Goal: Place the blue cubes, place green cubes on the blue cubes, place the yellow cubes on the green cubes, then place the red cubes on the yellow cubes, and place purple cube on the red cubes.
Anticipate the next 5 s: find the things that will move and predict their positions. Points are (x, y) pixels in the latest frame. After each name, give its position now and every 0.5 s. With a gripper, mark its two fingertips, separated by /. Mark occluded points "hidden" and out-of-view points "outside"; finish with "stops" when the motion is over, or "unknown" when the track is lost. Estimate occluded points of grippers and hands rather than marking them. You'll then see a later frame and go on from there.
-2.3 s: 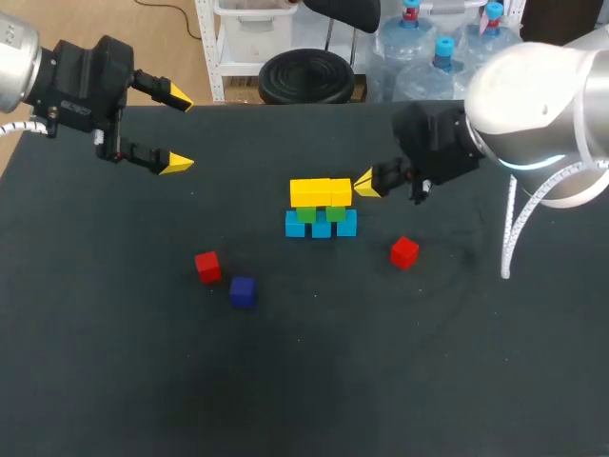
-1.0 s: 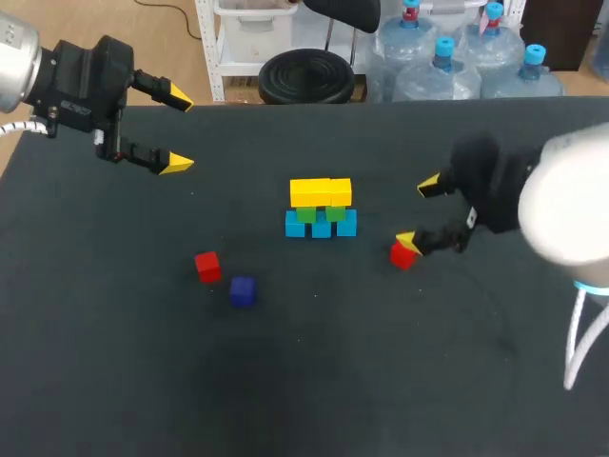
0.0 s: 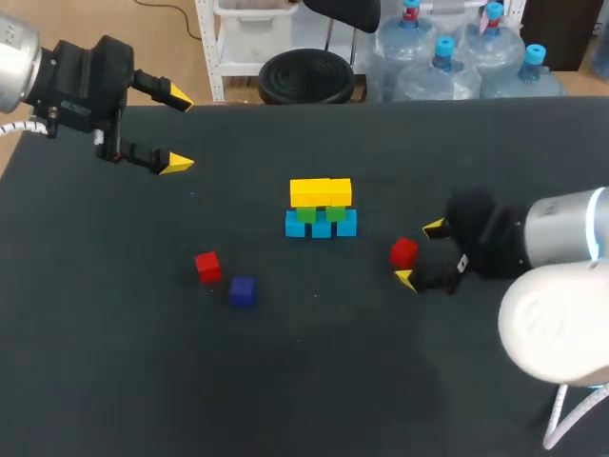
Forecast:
robot's right gripper: (403, 275)/(429, 235) (395, 276)/(421, 236) (405, 268)/(419, 247) (410, 253)/(411, 253) (400, 266)/(412, 239) (413, 265)/(428, 218) (409, 255)/(421, 209) (419, 249)/(424, 203) (437, 247)/(432, 204) (441, 248)/(422, 210) (427, 251)/(404, 214)

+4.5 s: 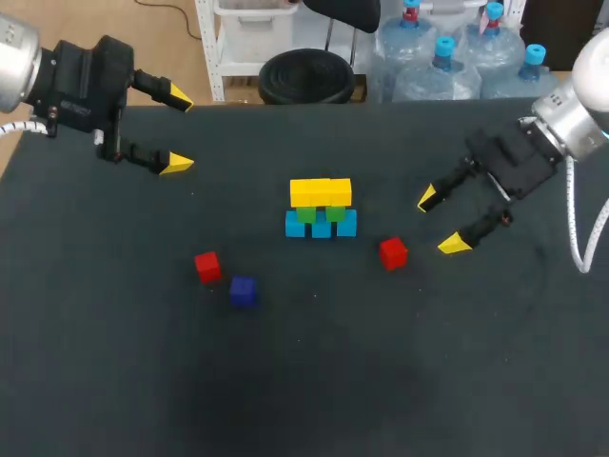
red cube: (393, 253) (393, 253) (393, 253) (393, 253) (393, 253) (396, 249) (402, 222) (414, 176) (387, 159) (364, 160) (345, 164)
robot's right gripper: (441, 248)/(422, 210) (427, 251)/(404, 214) (414, 258)/(390, 219) (406, 264)/(384, 225) (397, 260)/(387, 241) (401, 255)/(394, 241) (404, 228)/(399, 214) (420, 181)/(419, 166) (390, 164)/(391, 148) (359, 159)/(361, 144) (345, 170)/(347, 155)

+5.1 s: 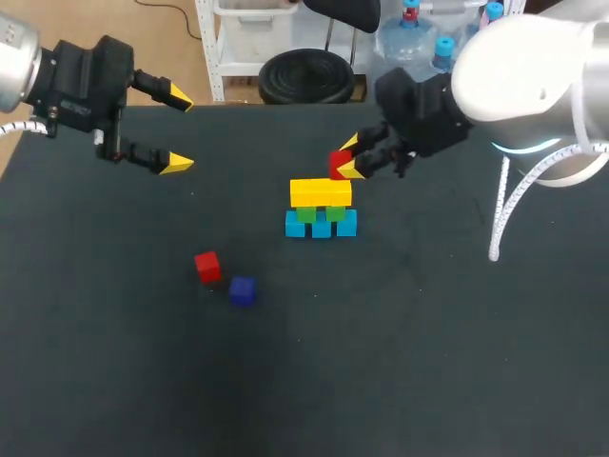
red cube: (341, 165) (333, 169) (331, 171) (332, 174) stops
robot's right gripper: (343, 171)/(345, 156) (334, 175)/(336, 160) (333, 177)/(335, 162) (334, 179)/(336, 165) stops

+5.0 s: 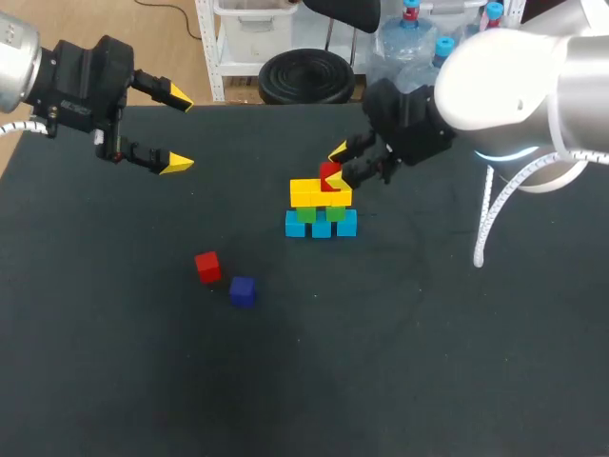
robot's left gripper: (189, 107)/(188, 161) (189, 107)/(188, 161) (189, 107)/(188, 161) (189, 107)/(188, 161) (189, 107)/(188, 161) (201, 136)/(205, 187) (197, 182)/(208, 234) (188, 209)/(196, 262) (186, 226)/(193, 277) (196, 238)/(206, 286) (200, 245)/(210, 284)
robot's right gripper: (331, 182)/(334, 162) (352, 171)/(359, 129) (411, 163)/(417, 119) (459, 165)/(460, 123) (468, 167)/(465, 124) stops

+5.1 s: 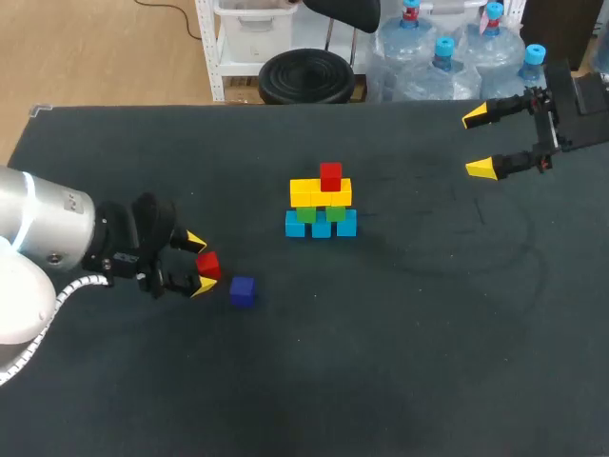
red cube: (208, 268) (213, 271) (211, 235) (206, 189) (229, 157) (257, 151) (276, 152) (289, 157) (299, 165) (302, 169) (306, 173)
robot's left gripper: (201, 248)/(210, 283) (208, 258)/(212, 274) (215, 238)/(218, 254) (203, 176)/(204, 193) (227, 142)/(226, 159) (256, 137)/(254, 153) (277, 137)/(275, 153) (289, 142)/(286, 158) (298, 151)/(297, 166) (303, 158)/(301, 173) (305, 160)/(303, 175)

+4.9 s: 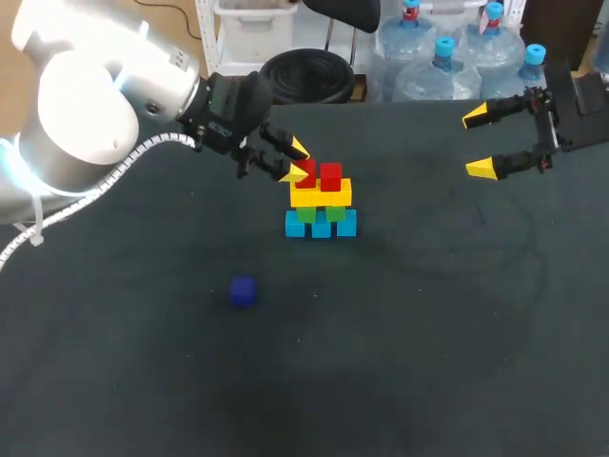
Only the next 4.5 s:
robot's left gripper: (305, 160)/(303, 175) (308, 160)/(306, 175) (310, 160)/(308, 175) (309, 162)/(307, 177) (309, 163)/(307, 178) (310, 163)/(308, 177) (310, 163)/(308, 178) (311, 163)/(309, 178) (311, 157)/(308, 180) (289, 146)/(288, 154)

